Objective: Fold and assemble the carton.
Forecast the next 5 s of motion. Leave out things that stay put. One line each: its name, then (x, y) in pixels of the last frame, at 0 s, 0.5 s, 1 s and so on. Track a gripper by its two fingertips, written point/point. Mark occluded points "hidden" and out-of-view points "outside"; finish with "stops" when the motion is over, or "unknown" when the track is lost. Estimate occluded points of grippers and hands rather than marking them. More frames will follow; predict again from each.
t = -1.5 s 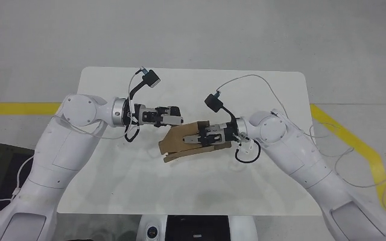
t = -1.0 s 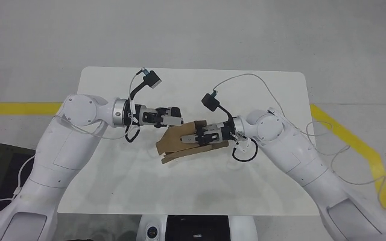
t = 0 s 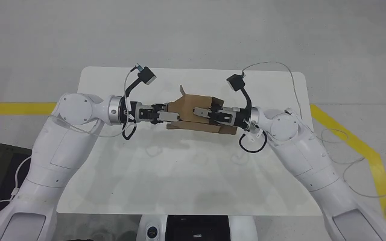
brown cardboard carton: (198, 113) (199, 108) (199, 104) (199, 100) (198, 99) (197, 98) (198, 101) (207, 112) (214, 119) (213, 119) (211, 116)
robot's left gripper: (177, 112)/(178, 118) (180, 117)/(181, 122) (183, 121)/(184, 126) (186, 125)/(188, 131) (187, 123)/(189, 129) (185, 120)/(186, 124) (184, 120)/(185, 124) (164, 99)/(167, 99) (159, 99)/(173, 104) (165, 100)/(182, 107) (174, 103)/(189, 114)
robot's right gripper: (193, 110)/(193, 110) (195, 101)/(195, 101) (196, 97)/(196, 97) (194, 96)/(195, 96) (189, 102)/(189, 102) (187, 104)/(187, 104) (188, 102)/(188, 102) (202, 107)/(202, 107) (210, 120)/(210, 120) (210, 119)/(210, 119) (203, 114)/(203, 114)

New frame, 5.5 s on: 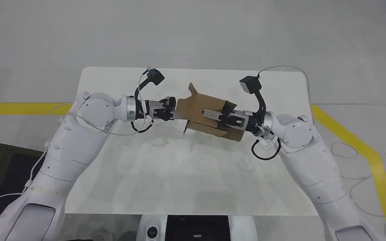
brown cardboard carton: (209, 114) (204, 117) (202, 119) (206, 114) (211, 108) (216, 102) (211, 107) (204, 113) (203, 120) (201, 133) (199, 129)
robot's left gripper: (175, 104)/(188, 117) (175, 102)/(188, 113) (175, 101)/(187, 112) (175, 102)/(187, 113) (172, 101)/(185, 111) (172, 111)/(187, 124) (170, 105)/(184, 117) (172, 106)/(185, 117) (172, 105)/(185, 117) (161, 99)/(176, 108) (166, 103)/(180, 113)
robot's right gripper: (202, 112)/(202, 112) (198, 120)/(198, 119) (196, 123)/(196, 123) (196, 121)/(196, 121) (204, 111)/(204, 111) (211, 99)/(211, 99) (204, 107)/(204, 107) (196, 116)/(196, 116) (194, 118)/(194, 118) (194, 135)/(194, 135) (189, 135)/(189, 135)

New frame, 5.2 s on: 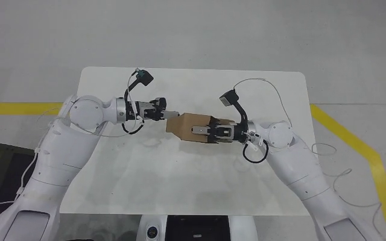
brown cardboard carton: (198, 128) (200, 125) (202, 122) (204, 119) (209, 115) (207, 115) (207, 116) (206, 119) (204, 119) stops
robot's left gripper: (165, 105)/(179, 116) (168, 108)/(181, 120) (172, 109)/(186, 122) (169, 105)/(183, 116) (163, 99)/(176, 110) (162, 97)/(180, 110) (159, 97)/(178, 108) (163, 100)/(181, 110) (167, 102)/(184, 114) (169, 105)/(183, 115) (173, 108)/(184, 116)
robot's right gripper: (191, 130)/(191, 129) (193, 126)/(193, 126) (193, 127)/(193, 127) (197, 121)/(197, 121) (202, 116)/(202, 116) (198, 117)/(199, 116) (198, 118)/(198, 118) (195, 120)/(195, 120) (191, 120)/(191, 120) stops

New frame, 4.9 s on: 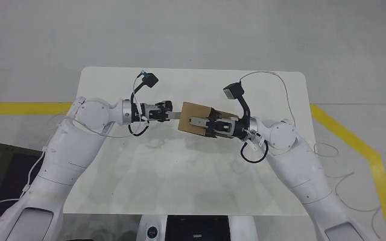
robot's left gripper: (172, 108)/(184, 116) (175, 109)/(187, 117) (172, 107)/(185, 115) (159, 97)/(175, 112) (153, 90)/(170, 116) (162, 97)/(172, 132) (174, 102)/(182, 138) (177, 104)/(186, 139) (181, 102)/(192, 136) stops
robot's right gripper: (189, 120)/(189, 120) (189, 120)/(189, 120) (192, 120)/(192, 120) (190, 124)/(190, 124) (185, 125)/(185, 125) (195, 120)/(203, 123) (211, 120)/(220, 117) (217, 120)/(218, 120) (217, 134)/(217, 134) (211, 129)/(211, 129) (204, 127)/(205, 127)

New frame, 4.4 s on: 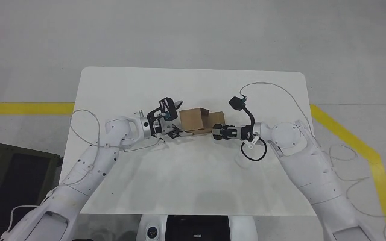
brown cardboard carton: (199, 122) (198, 123) (197, 125) (197, 127) (198, 125) (198, 126) (198, 128) stops
robot's left gripper: (181, 102)/(193, 136) (183, 101)/(193, 135) (184, 104)/(193, 138) (185, 106)/(193, 141) stops
robot's right gripper: (211, 131)/(211, 131) (207, 125)/(207, 125) (199, 128)/(199, 128) (193, 129)/(193, 129) (208, 124)/(208, 124) (209, 118)/(209, 118) (204, 126)/(204, 126) (195, 132)/(195, 132) (191, 133)/(191, 133) (199, 127)/(199, 127) (217, 130)/(221, 130)

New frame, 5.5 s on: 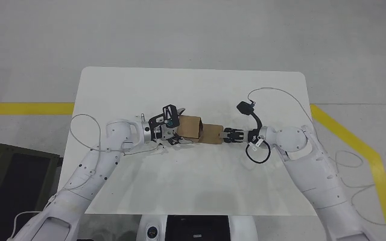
robot's left gripper: (184, 109)/(192, 144) (183, 109)/(191, 144) (183, 109)/(191, 144) (183, 110)/(191, 145) (184, 111)/(191, 146) (183, 112)/(191, 147) (184, 113)/(191, 148) (184, 113)/(191, 149) (183, 114)/(190, 150) (181, 107)/(190, 142) (170, 100)/(182, 135)
robot's right gripper: (218, 135)/(223, 135) (218, 131)/(223, 132) (215, 135)/(221, 135) (207, 131)/(213, 131) (201, 131)/(208, 130) (200, 126)/(212, 126) (193, 127)/(207, 126) (189, 124)/(204, 122) (184, 123)/(201, 120) (205, 116)/(219, 116) (213, 127)/(226, 128)

